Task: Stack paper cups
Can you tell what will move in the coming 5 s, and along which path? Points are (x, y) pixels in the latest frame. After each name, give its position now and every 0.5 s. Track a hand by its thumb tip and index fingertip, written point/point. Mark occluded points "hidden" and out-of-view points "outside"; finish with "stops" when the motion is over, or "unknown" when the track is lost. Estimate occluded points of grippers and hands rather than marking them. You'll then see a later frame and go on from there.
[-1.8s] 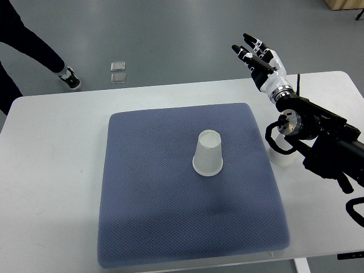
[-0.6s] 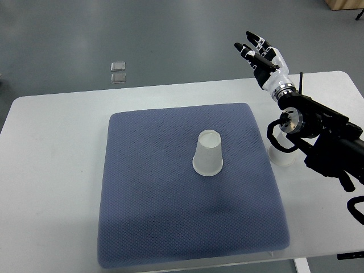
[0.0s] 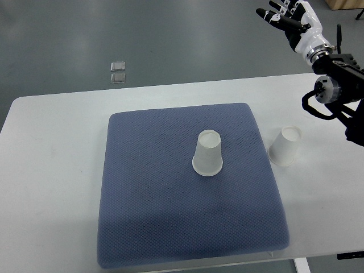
white paper cup: (285, 146) (285, 146) (285, 146) (285, 146) (285, 146) (285, 146) (286, 146) (286, 142) (266, 99) (228, 84) (213, 106)
five-fingered robot hand: (258, 11)/(273, 0) (273, 82)/(263, 55) (295, 138)/(271, 122) (292, 143)/(269, 129) (293, 153)/(272, 138) (291, 155)/(271, 140) (285, 150)/(270, 140) (280, 143)/(269, 136) (262, 101)/(249, 94) (225, 83)/(209, 76) (211, 104)/(195, 98)

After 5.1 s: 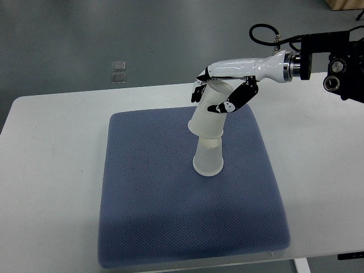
white paper cup: (210, 110) (212, 114) (214, 117) (216, 121) (219, 128) (212, 142) (207, 151) stops
five-fingered robot hand: (208, 109)/(192, 102) (210, 113)/(195, 106) (212, 116)/(198, 109) (214, 120)/(200, 112) (215, 127)/(202, 120) (220, 134)/(201, 121) (225, 128)/(205, 108) (237, 99)/(227, 78) (257, 65)/(260, 49) (265, 50)/(273, 39) (258, 53)/(266, 42)

